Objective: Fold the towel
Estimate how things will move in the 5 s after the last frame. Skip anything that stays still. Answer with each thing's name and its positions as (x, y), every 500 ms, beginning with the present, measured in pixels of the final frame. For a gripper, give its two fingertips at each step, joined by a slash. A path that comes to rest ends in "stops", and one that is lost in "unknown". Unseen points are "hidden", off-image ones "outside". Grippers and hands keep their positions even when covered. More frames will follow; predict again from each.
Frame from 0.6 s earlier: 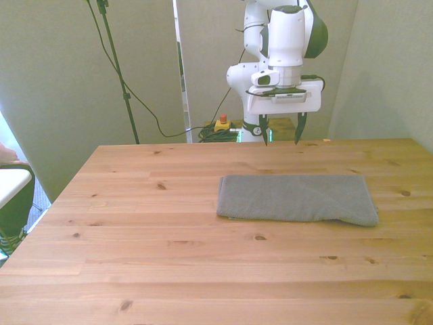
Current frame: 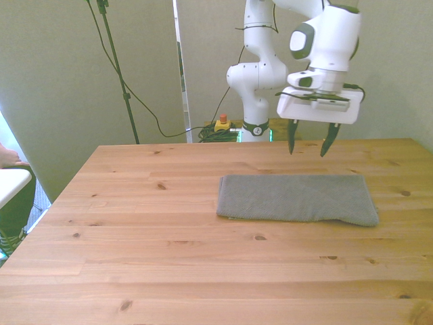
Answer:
gray towel: (296, 198) (296, 198) (296, 198) (296, 198) (296, 198) (296, 198) (297, 198) (297, 197) (300, 190) (296, 177) (276, 182)
gripper: (290, 151)/(318, 152) (324, 153)/(346, 166) (359, 161)/(374, 176) (356, 172)/(371, 187) (334, 178)/(350, 194) (332, 180)/(350, 194) (340, 185)/(357, 195) (348, 186)/(354, 189) (342, 160)/(343, 160) (300, 132)/(300, 132) (242, 132)/(242, 132)

